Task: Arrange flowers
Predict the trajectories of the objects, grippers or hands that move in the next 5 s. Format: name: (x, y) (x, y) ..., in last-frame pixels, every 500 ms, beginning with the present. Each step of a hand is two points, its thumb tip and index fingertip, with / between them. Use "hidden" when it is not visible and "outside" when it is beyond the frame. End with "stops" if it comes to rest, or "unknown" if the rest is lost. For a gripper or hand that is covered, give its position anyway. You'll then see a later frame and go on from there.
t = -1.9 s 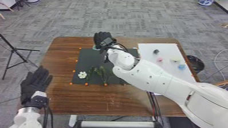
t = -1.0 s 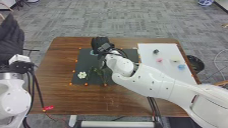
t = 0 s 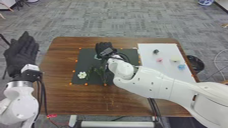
pale teal flower: (98, 57) (94, 57) (94, 58) (95, 60) (95, 61) (95, 62) stops
left hand: (13, 39)/(26, 32) (14, 36)/(27, 28) (12, 41)/(26, 32) (10, 43)/(24, 34) (9, 44)/(23, 35) (10, 45)/(24, 36) (12, 46)/(26, 37) (14, 46)/(28, 38) (18, 45)/(30, 39) (27, 41)/(38, 35) (38, 34)/(49, 29)
right hand: (99, 57)/(97, 53) (96, 58)/(94, 53) (96, 58)/(94, 54) (96, 59)/(94, 54) (96, 62)/(94, 58) (95, 62)/(92, 57) (94, 60)/(90, 53) (101, 56)/(98, 48) (146, 48)/(146, 40) (182, 60)/(185, 52) (180, 69)/(181, 62)

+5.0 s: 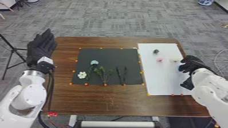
light blue flower: (182, 67) (182, 67) (182, 67) hidden hidden hidden (114, 57) (100, 66) stops
left hand: (38, 34)/(49, 29) (37, 36)/(49, 30) (35, 36)/(47, 30) (34, 37)/(46, 31) (28, 41)/(41, 35) (23, 45)/(36, 39) (17, 50)/(31, 42) (18, 50)/(32, 43) (20, 49)/(33, 41) (20, 49)/(33, 42) (18, 49)/(31, 41)
right hand: (180, 69)/(181, 62) (181, 69)/(180, 65) (181, 72)/(179, 68) (178, 72)/(176, 68) (159, 65)/(157, 62) (141, 59)/(139, 55) (116, 58)/(114, 54) (101, 66)/(99, 64) (103, 66)/(100, 64) (102, 68)/(98, 65) (106, 54)/(105, 49)

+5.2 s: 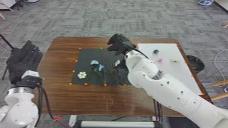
left hand: (16, 48)/(30, 41) (17, 50)/(30, 43) (29, 44)/(42, 38) (39, 39)/(51, 34) (42, 37)/(54, 32) (36, 42)/(48, 37) (36, 44)/(48, 38) (37, 44)/(50, 39) (38, 45)/(50, 40) (37, 46)/(49, 40) (36, 46)/(48, 40)
right hand: (108, 49)/(108, 43) (145, 51)/(145, 44) (153, 59)/(153, 54) (160, 66)/(159, 62) (161, 66)/(160, 63) (142, 59)/(140, 56) (111, 62)/(109, 59) (111, 65)/(108, 62) (109, 68)/(107, 65) (110, 66)/(109, 61) (113, 59)/(113, 54)

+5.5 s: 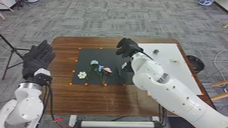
large cream flower: (175, 59) hidden (175, 59) (175, 59) (175, 59) (157, 54) (120, 52) (119, 59) (122, 65) stops
left hand: (34, 46)/(46, 40) (30, 46)/(42, 40) (33, 45)/(45, 40) (38, 44)/(50, 38) (41, 44)/(53, 39) (40, 45)/(52, 39) (41, 45)/(53, 39) (41, 45)/(53, 39) (40, 46)/(52, 40) (39, 46)/(51, 40) (37, 45)/(50, 40)
right hand: (116, 53)/(117, 47) (160, 50)/(161, 43) (175, 57)/(176, 50) (176, 63)/(175, 58) (175, 65)/(174, 59) (157, 58)/(155, 52) (120, 54)/(118, 49) (119, 60)/(116, 55) (123, 64)/(120, 60) stops

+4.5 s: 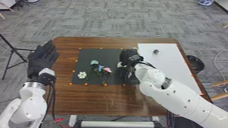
large cream flower: (122, 65) (122, 65) (122, 69) stops
dark grey-blue flower: (156, 52) (156, 52) (156, 52) hidden (156, 52) (150, 55) (144, 59) (139, 63) (133, 70) (130, 73) (129, 75)
left hand: (39, 46)/(51, 40) (37, 45)/(50, 40) (35, 46)/(48, 41) (34, 46)/(47, 41) (35, 45)/(48, 39) (35, 45)/(49, 39) (36, 45)/(50, 39) (36, 45)/(50, 38) (35, 45)/(49, 38) (32, 45)/(46, 38) (28, 45)/(43, 38)
right hand: (123, 65)/(120, 60) (124, 64)/(121, 59) (125, 64)/(121, 60) (136, 57)/(135, 50) (157, 56)/(155, 52) (152, 59)/(150, 55) (146, 62)/(144, 58) (141, 65)/(139, 61) (135, 71)/(134, 66) (139, 64)/(137, 57) (148, 49)/(146, 38)

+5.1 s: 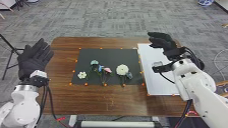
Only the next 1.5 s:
left hand: (27, 45)/(42, 38) (18, 48)/(34, 41) (13, 47)/(29, 39) (12, 47)/(28, 39)
right hand: (150, 46)/(148, 34) (171, 32)/(159, 24) (187, 31)/(169, 25) (190, 31)/(172, 25)

